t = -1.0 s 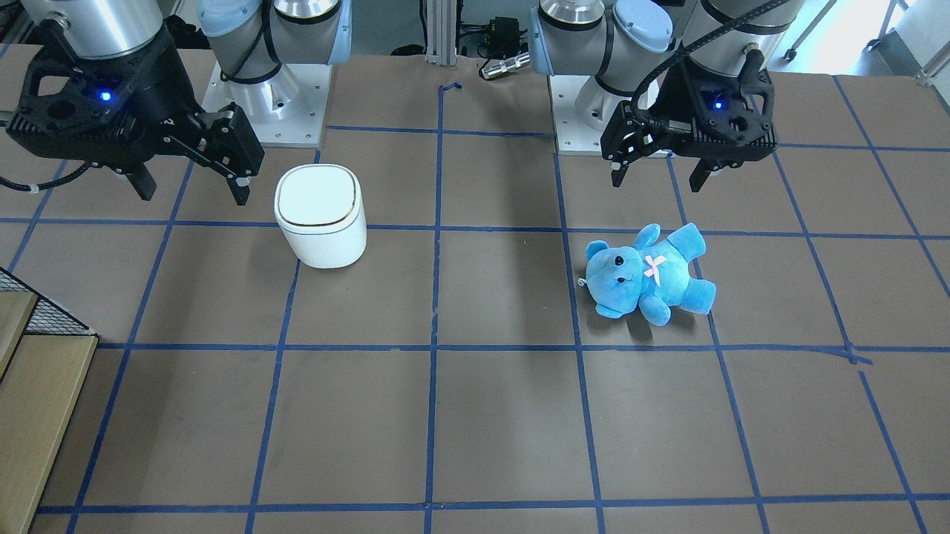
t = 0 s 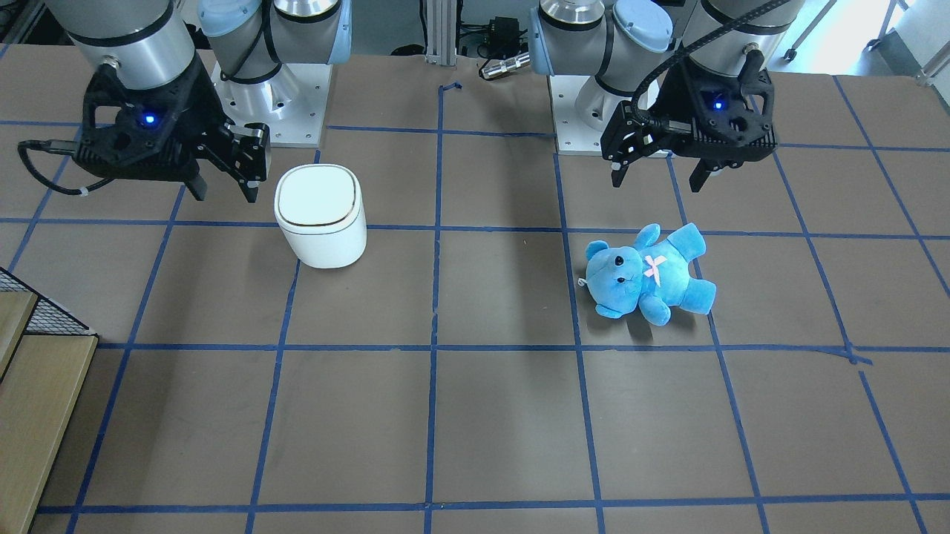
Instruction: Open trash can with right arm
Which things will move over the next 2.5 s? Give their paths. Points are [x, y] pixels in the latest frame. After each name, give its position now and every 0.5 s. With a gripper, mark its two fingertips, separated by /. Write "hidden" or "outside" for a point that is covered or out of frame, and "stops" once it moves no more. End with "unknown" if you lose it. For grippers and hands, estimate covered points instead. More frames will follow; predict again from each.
white trash can lid: [318, 194] [318, 194] [321, 189] [324, 182] [327, 176] [330, 174]
left gripper: [200, 197]/[252, 200] [261, 191]/[290, 185] [278, 181]/[309, 176] [291, 172]/[326, 168] [291, 163]/[335, 161] [219, 164]/[297, 165]

